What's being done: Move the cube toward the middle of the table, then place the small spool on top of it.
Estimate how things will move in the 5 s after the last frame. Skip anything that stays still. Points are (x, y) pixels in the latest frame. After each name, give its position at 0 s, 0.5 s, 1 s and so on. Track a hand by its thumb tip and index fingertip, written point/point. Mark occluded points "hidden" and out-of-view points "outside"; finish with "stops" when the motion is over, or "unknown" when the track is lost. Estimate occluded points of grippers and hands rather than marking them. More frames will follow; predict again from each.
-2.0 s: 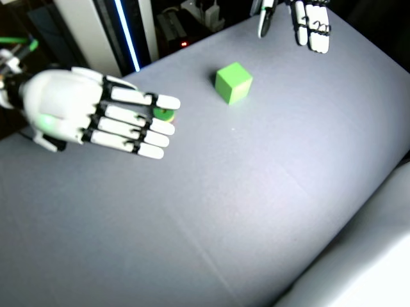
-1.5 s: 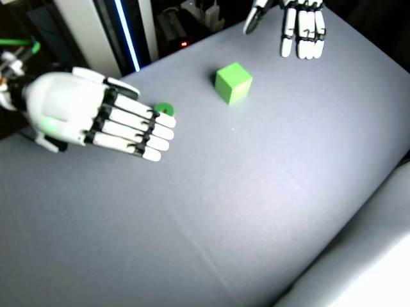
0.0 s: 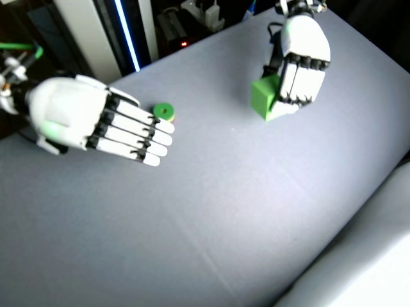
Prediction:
green cube: (270, 98) (259, 118) (255, 127) stops
left robot hand: (138, 105)/(173, 129) (137, 110)/(172, 130) (136, 112)/(171, 130) (141, 110)/(176, 121) (149, 107)/(183, 106) (153, 107)/(183, 104) (153, 109)/(178, 109) (154, 110)/(174, 114) (153, 112)/(173, 116) (152, 114)/(172, 118) (157, 122)/(175, 127)
right robot hand: (265, 79)/(274, 110) (254, 98)/(261, 133) (244, 109)/(256, 143) (246, 87)/(266, 113) (254, 48)/(284, 62) (259, 32)/(295, 40) (263, 32)/(300, 37) (266, 31)/(305, 35) (267, 31)/(305, 36) stops

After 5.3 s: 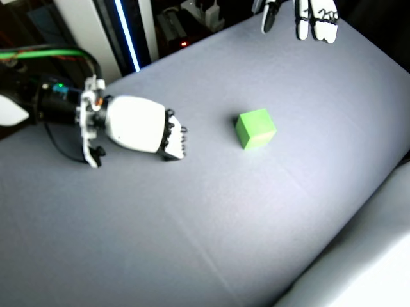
small green-topped spool: hidden hidden hidden hidden (194, 132) (239, 121) (249, 120) (256, 122) (258, 125) stops
left robot hand: (160, 127)/(177, 132) (158, 127)/(192, 135) (160, 120)/(181, 124) (161, 120)/(181, 128) (188, 125)/(211, 129) (233, 114)/(258, 120) (242, 113)/(266, 119) (247, 115)/(272, 120) (249, 118)/(273, 122) (247, 117)/(277, 121) (246, 112)/(292, 108)
right robot hand: (265, 32)/(302, 39) (265, 32)/(303, 40) (263, 33)/(300, 41) (263, 33)/(300, 41) (265, 33)/(300, 42) (263, 35)/(299, 44) stops

